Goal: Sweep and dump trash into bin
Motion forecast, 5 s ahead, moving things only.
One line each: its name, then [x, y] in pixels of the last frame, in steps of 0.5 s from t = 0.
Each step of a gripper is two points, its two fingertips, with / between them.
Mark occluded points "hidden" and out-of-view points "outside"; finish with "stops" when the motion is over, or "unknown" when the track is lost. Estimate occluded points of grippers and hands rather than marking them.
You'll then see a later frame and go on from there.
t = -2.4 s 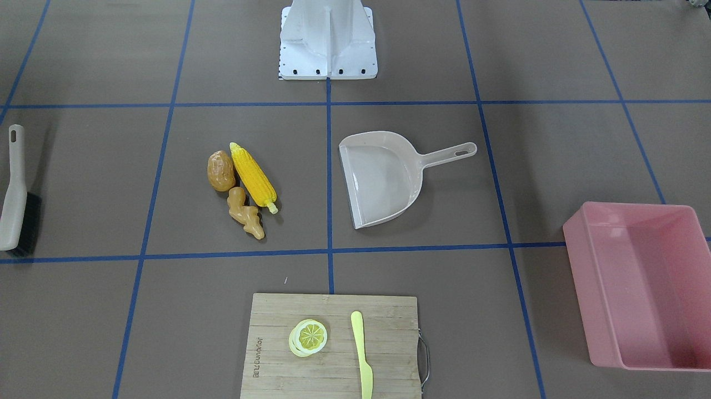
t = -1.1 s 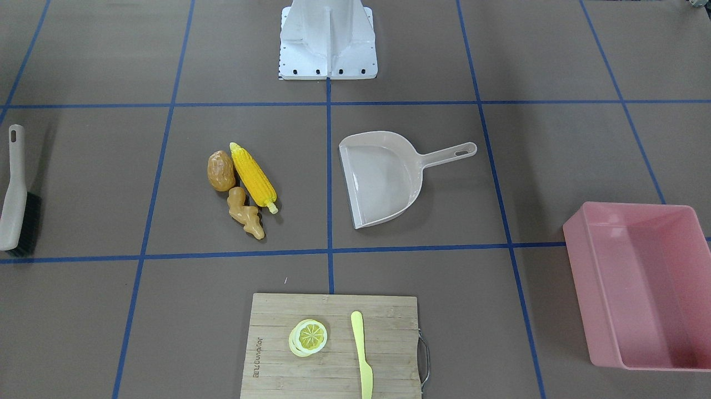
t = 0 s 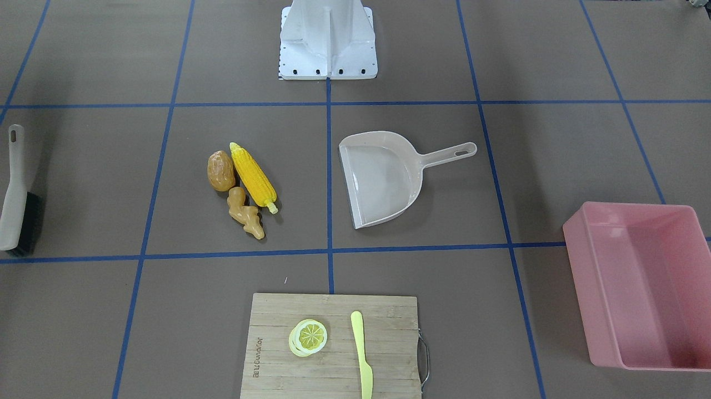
white hand brush with black bristles: [18, 199] [18, 199] [18, 199] [18, 200] [15, 209] [11, 218] [6, 221] [1, 215] [20, 206] [70, 201] [114, 197]
robot's left gripper: outside outside outside outside [710, 156]/[663, 145] [632, 156]/[585, 136] [548, 158]/[507, 133] [486, 155]/[458, 124] [468, 167]/[450, 134] [449, 167]/[436, 135] [446, 166]/[435, 134]
robot's right gripper: outside [20, 145]/outside [37, 140]/outside [46, 139]/[3, 141] [36, 143]/[23, 144] [38, 153]/[25, 154] [33, 162]/[19, 162] [24, 149]/[10, 149] [32, 152]/[18, 153] [84, 142]/[72, 144] [144, 124]/[134, 128]

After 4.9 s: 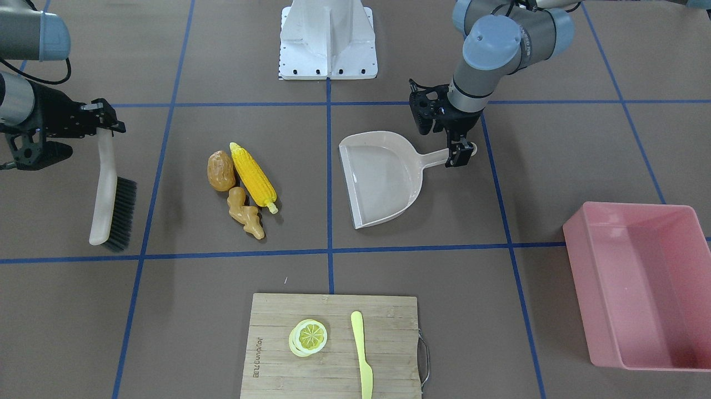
white hand brush with black bristles: [110, 197] [130, 196] [149, 195] [166, 191] [177, 181] [188, 171] [194, 163] [204, 160] [223, 159] [241, 158] [263, 156]
white dustpan: [389, 176] [389, 176] [389, 176] [384, 177] [369, 178] [353, 180] [336, 185] [326, 187] [323, 184] stops
yellow corn cob: [253, 176] [253, 176] [253, 176] [254, 176] [255, 176] [257, 176] [258, 176] [264, 173] [278, 167] [292, 160] [302, 160]
brown potato: [221, 171] [221, 171] [221, 171] [222, 170] [225, 169] [229, 167] [230, 166] [238, 168] [254, 172] [270, 175] [292, 182]
tan ginger root: [244, 213] [244, 213] [244, 213] [244, 213] [244, 213] [244, 213] [244, 213] [247, 214] [252, 216] [257, 219] [258, 219]
robot's left gripper: [446, 166]/[435, 134] [444, 171]/[433, 139] [444, 172]/[434, 144] [439, 164]/[435, 153] [430, 154]/[430, 153] [408, 159]/[408, 159] [387, 169]/[387, 169] [373, 170]/[373, 170] [370, 167]/[370, 167] stops
robot's right gripper: [132, 127]/[122, 131] [175, 118]/[165, 122] [173, 124]/[164, 127] [188, 131]/[180, 134] [206, 117]/[198, 121] [205, 111]/[198, 115] [200, 102]/[193, 106] [207, 99]/[200, 103] [225, 97]/[219, 101] [245, 96]/[237, 101] [268, 94]/[261, 98]

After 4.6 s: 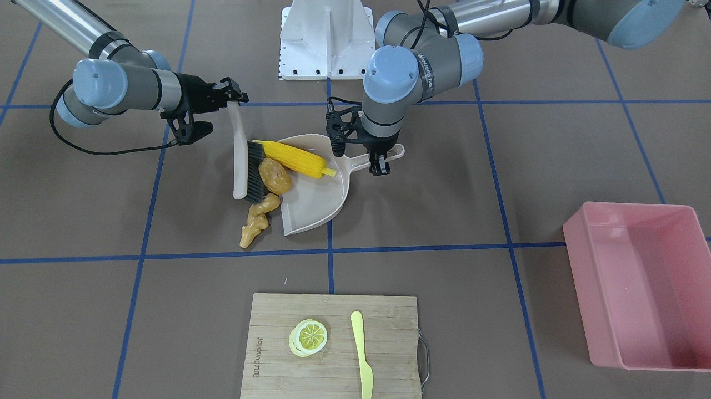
white hand brush with black bristles: [246, 157] [268, 156] [255, 165] [222, 181] [188, 196] [199, 203] [215, 209] [230, 213] [248, 208] [262, 198] [273, 191]
yellow corn cob: [295, 158] [304, 161] [308, 161] [308, 160] stops
brown potato: [274, 176] [298, 184] [308, 187] [311, 188] [314, 188] [316, 188] [317, 188] [318, 187] [318, 187] [319, 187] [324, 189]
tan ginger root: [258, 219] [259, 219] [259, 219] [259, 219] [259, 219] [258, 219] [258, 219] [261, 218] [275, 217] [289, 215] [295, 213]
robot's right gripper: [250, 96]/[243, 100] [275, 93]/[268, 97] [289, 92]/[281, 95] [250, 101]/[242, 104] [201, 129]/[194, 133] [200, 141]/[193, 145] [222, 149]/[215, 154] [233, 149]/[226, 153] [251, 145]/[243, 148] [267, 134]/[259, 138] [281, 127]/[273, 131]

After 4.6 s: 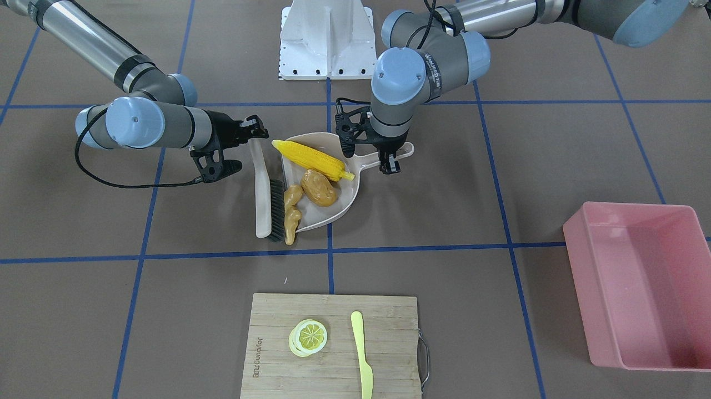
white hand brush with black bristles: [265, 195] [276, 189] [284, 185] [269, 192] [254, 200] [242, 209] [250, 233] [267, 227] [275, 212] [284, 198] [289, 188]
brown potato: [319, 187] [326, 190] [332, 192] stops
tan ginger root: [292, 214] [296, 213] [299, 213] [298, 214] [297, 214] [297, 215] [297, 216] [295, 216] [298, 210] [302, 203] [305, 198]
robot's right gripper: [271, 132]/[262, 136] [285, 126]/[276, 129] [295, 121]/[287, 125] [293, 120]/[284, 123] [276, 120]/[267, 123] [258, 142]/[249, 145] [258, 166]/[250, 170] [269, 164]/[260, 168] [278, 156]/[269, 160] [292, 139]/[283, 142] [302, 129]/[293, 132]

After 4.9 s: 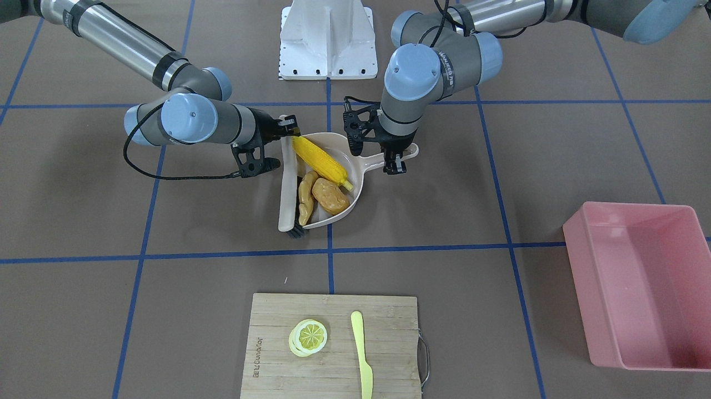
white hand brush with black bristles: [290, 186] [285, 193] [281, 199] [267, 203] [246, 205] [226, 207] [174, 212] [116, 217] [62, 221] [46, 211] [37, 201]
white dustpan: [332, 177] [334, 179] [335, 180] [334, 181] [331, 182] [328, 183] [385, 205] [453, 232] [525, 253] [624, 235] [701, 220]
yellow corn cob: [322, 161] [321, 163] [320, 165] [318, 166] [316, 166] [313, 165] [361, 187] [419, 214] [484, 237] [608, 239] [702, 238]
brown potato: [330, 196] [332, 198] [334, 199] [334, 200] [333, 200] [332, 201] [395, 219] [470, 240] [537, 259] hidden hidden
tan ginger root: [306, 197] [305, 200] [305, 202] [303, 204] [300, 205] [297, 207] [367, 233] [450, 264] [524, 292] hidden hidden
robot's left gripper: [383, 165]/[383, 165] [383, 166]/[383, 166] [386, 166]/[386, 165] [389, 163]/[389, 162] [388, 161]/[388, 160] [385, 162]/[385, 162] [386, 170]/[386, 170] [440, 186]/[440, 185] [548, 197]/[548, 197] [659, 180]/[658, 180] outside
robot's right gripper: [301, 130]/[292, 133] [300, 131]/[291, 133] [296, 135]/[287, 138] [290, 137]/[280, 140] [282, 134]/[273, 137] [258, 139]/[248, 141] [217, 149]/[207, 150] [164, 148]/[156, 147] [114, 163]/[105, 164] [78, 166]/[69, 168] [85, 137]/[76, 137]

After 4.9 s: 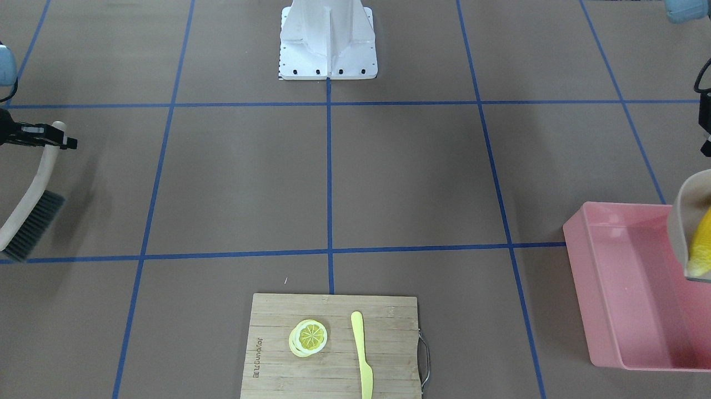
white hand brush with black bristles: [33, 204] [50, 192] [67, 179] [84, 167] stops
white dustpan: [702, 222] [695, 215] [687, 209] [680, 203] [668, 199] [663, 199] [662, 201] [667, 206] [695, 221] hidden hidden
yellow corn cob: [704, 241] [692, 231] [681, 220] [669, 211] [656, 213] [642, 231] [627, 258] [613, 279] [604, 278] stops
brown potato: hidden hidden hidden [706, 192] [698, 198] [687, 221] [676, 253] [668, 279] stops
tan ginger root: hidden hidden hidden [700, 226] [690, 232] [681, 264] [672, 312] [665, 349] stops
robot's left gripper: outside outside [699, 138]/[698, 138] [678, 125]/[678, 125] [666, 123]/[666, 123] [668, 129]/[668, 129] [676, 133]/[676, 133] [689, 132]/[688, 132] outside outside outside
robot's right gripper: [81, 143]/[72, 143] [102, 123]/[93, 123] [113, 112]/[103, 111] [113, 111]/[103, 111] [113, 111]/[102, 110] [118, 112]/[93, 110] [120, 112]/[84, 110] [112, 117]/[75, 114] [66, 132]/[27, 130] outside outside

